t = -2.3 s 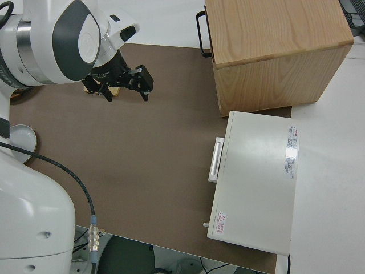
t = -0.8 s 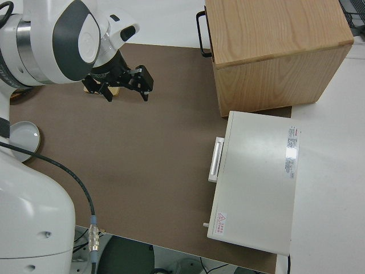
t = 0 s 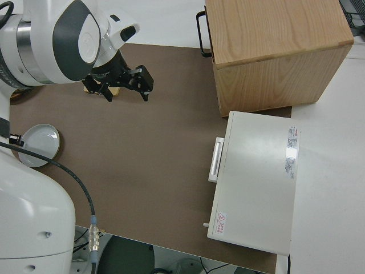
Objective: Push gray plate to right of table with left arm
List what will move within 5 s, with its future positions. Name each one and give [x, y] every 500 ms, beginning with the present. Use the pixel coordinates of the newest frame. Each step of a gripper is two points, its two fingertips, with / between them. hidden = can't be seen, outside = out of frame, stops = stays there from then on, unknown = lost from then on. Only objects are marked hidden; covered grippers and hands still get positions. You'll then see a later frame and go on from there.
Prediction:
gray plate: [39, 146] [46, 148] [56, 151] [65, 153] [80, 156] [95, 160] [111, 163] [125, 168] [136, 173] stops
left gripper: [24, 143]/[22, 146] [31, 145]/[29, 148] [40, 149]/[39, 152] [49, 152]/[47, 155] [62, 156]/[61, 159] [77, 159]/[76, 163] [93, 164]/[91, 167] [108, 169]/[105, 172] [118, 174]/[116, 178] [119, 167]/[116, 171] [120, 161]/[117, 165]

